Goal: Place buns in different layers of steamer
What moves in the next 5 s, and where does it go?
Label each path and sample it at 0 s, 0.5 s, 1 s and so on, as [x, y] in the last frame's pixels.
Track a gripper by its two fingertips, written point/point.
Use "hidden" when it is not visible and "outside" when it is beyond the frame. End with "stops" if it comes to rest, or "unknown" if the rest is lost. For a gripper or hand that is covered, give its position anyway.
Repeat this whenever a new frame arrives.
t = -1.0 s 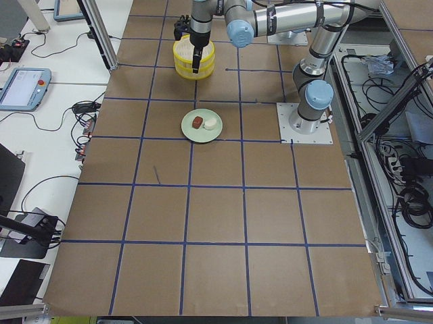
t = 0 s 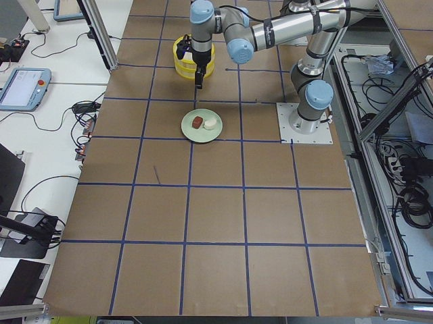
white bun: [210, 124] [210, 124] [210, 124] [210, 124] [203, 104] [196, 84] [193, 68] [191, 56] [185, 57] hidden hidden
yellow steamer layer: [194, 53] [194, 53] [194, 53] [194, 53] [191, 44] [188, 36] [186, 25] [186, 21] [186, 21] [186, 26] [186, 38]
right gripper: [199, 88]/[200, 83] [203, 108]/[203, 102] [207, 126]/[206, 120] [212, 129]/[211, 121] [206, 109]/[206, 102] [200, 88]/[200, 82] [195, 71]/[196, 66] [194, 58]/[196, 54] [195, 56]/[199, 52] [195, 71]/[198, 67] [192, 96]/[194, 91]
left gripper: outside outside [186, 42]/[186, 37] [191, 43]/[191, 38] [190, 34]/[190, 30] [188, 24]/[188, 21] [185, 13]/[185, 10] [184, 9]/[184, 6] [185, 8]/[185, 6] [186, 14]/[186, 11] [187, 25]/[187, 23]

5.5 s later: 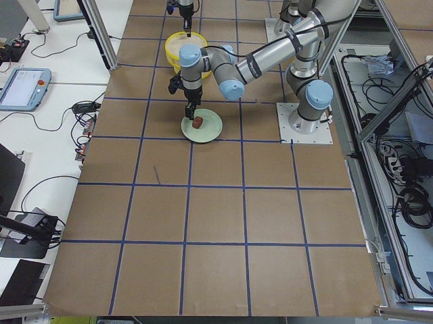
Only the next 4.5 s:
brown bun: [198, 122] [197, 122] [196, 122] [191, 118] [185, 98] [181, 71] [183, 51] [185, 46] [189, 50] [193, 54]
right gripper: [190, 120]/[189, 114] [194, 123]/[193, 117] [197, 126]/[197, 120] [194, 121]/[193, 116] [190, 100]/[189, 95] [187, 72]/[187, 68] [189, 52]/[190, 48] [191, 47]/[192, 43] [190, 53]/[191, 49] [190, 59]/[190, 54]

